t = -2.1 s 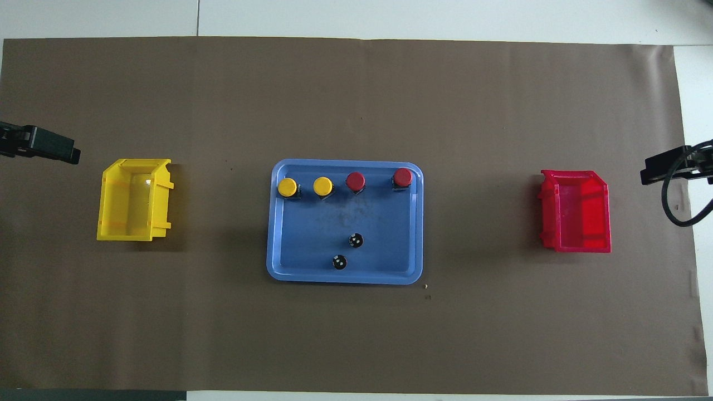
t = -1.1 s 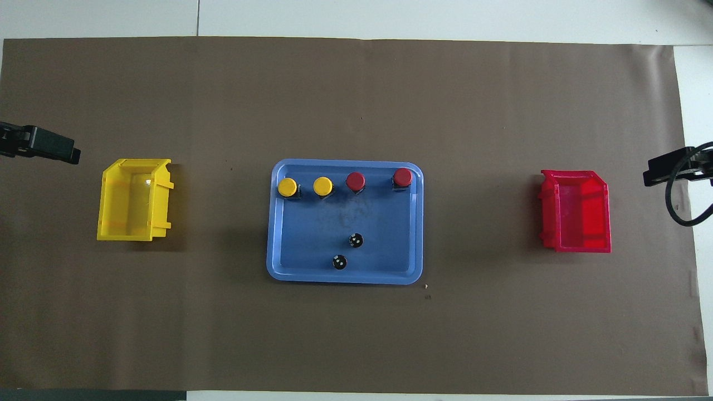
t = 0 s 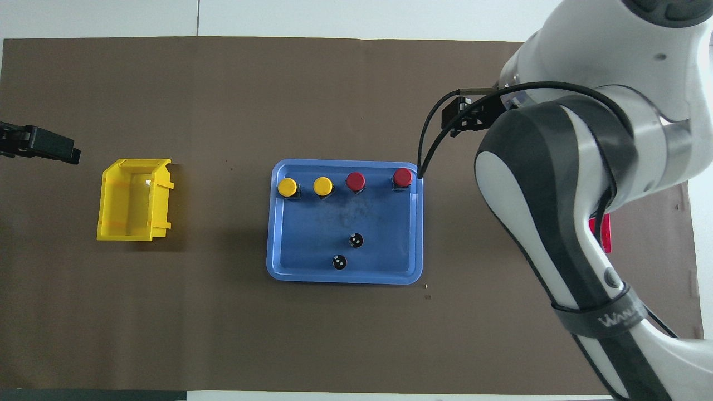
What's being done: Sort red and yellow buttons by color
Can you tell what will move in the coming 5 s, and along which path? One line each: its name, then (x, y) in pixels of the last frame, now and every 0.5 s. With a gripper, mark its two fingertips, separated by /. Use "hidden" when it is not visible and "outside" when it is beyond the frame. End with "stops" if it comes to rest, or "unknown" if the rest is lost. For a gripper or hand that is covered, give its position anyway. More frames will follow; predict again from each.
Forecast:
red push button: (402, 178) hidden hidden hidden hidden hidden hidden (582, 194) (579, 212) stops
robot's left gripper: (71, 156)/(11, 150) (71, 156)/(11, 150) (71, 156)/(11, 150) (71, 156)/(11, 150) (71, 156)/(10, 150) (70, 156)/(10, 150) (94, 151)/(35, 148) (263, 171)/(218, 173) (286, 171)/(249, 173) (298, 179)/(264, 180) (297, 184)/(277, 184)
robot's right gripper: (481, 134)/(428, 130) (421, 154)/(377, 152) (426, 168)/(385, 167) (423, 174)/(387, 174) (419, 178)/(391, 179) (412, 175)/(395, 176) (519, 155)/(497, 156) (596, 194)/(576, 196) (599, 212)/(581, 215) (597, 211)/(580, 215) (590, 214)/(573, 218)

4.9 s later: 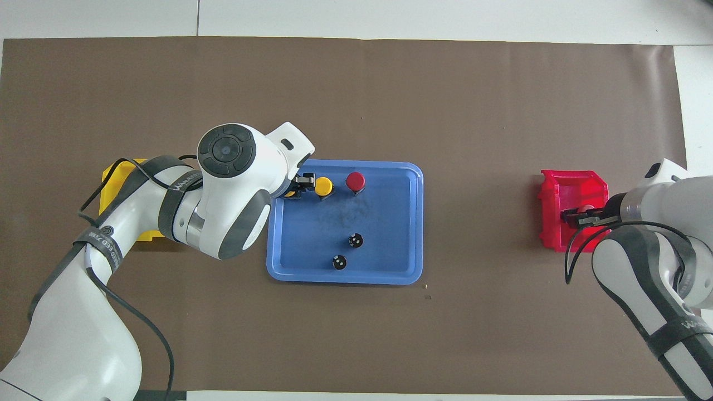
red push button: (355, 182) (355, 182) (355, 182) (355, 182) hidden hidden hidden hidden hidden (578, 175) (597, 179)
yellow push button: (289, 188) (267, 184) (151, 160) (97, 176) (127, 208) (130, 218) (130, 219) (130, 219) (130, 219) hidden hidden
robot's left gripper: (301, 184)/(273, 185) (290, 184)/(271, 185) (140, 149)/(117, 149) (109, 174)/(89, 174) (130, 204)/(111, 204) (137, 213)/(112, 213) (89, 167)/(42, 166) (64, 137)/(2, 132) (148, 144)/(96, 139) (297, 164)/(252, 166) (334, 178)/(293, 180)
robot's right gripper: (591, 214)/(574, 217) (599, 211)/(573, 216) (580, 170)/(548, 177) (443, 144)/(408, 146) (367, 154)/(336, 154) (373, 166)/(341, 166) (374, 173)/(343, 174) (370, 179)/(341, 180) (385, 162)/(366, 163) (573, 154)/(552, 158) (617, 170)/(598, 175)

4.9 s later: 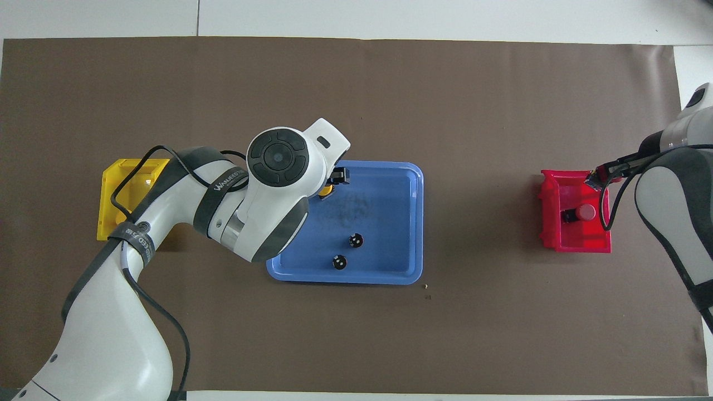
red push button: (599, 178) (580, 187) (576, 192) stops
yellow push button: (323, 187) hidden hidden (135, 130) (117, 153) (123, 170) (130, 176) stops
robot's left gripper: (332, 178)/(290, 180) (337, 179)/(300, 182) (330, 179)/(312, 182) (185, 120)/(163, 121) (120, 144)/(98, 145) (124, 167)/(105, 163) (132, 174)/(114, 167) (142, 179)/(125, 172) (144, 178)/(124, 171) (138, 175)/(116, 168) (108, 155)/(74, 144)
robot's right gripper: (620, 168)/(600, 173) (595, 180)/(577, 185) (587, 186)/(570, 190) (599, 183)/(566, 194) (653, 157)/(605, 170) outside/(662, 173) outside/(668, 173) stops

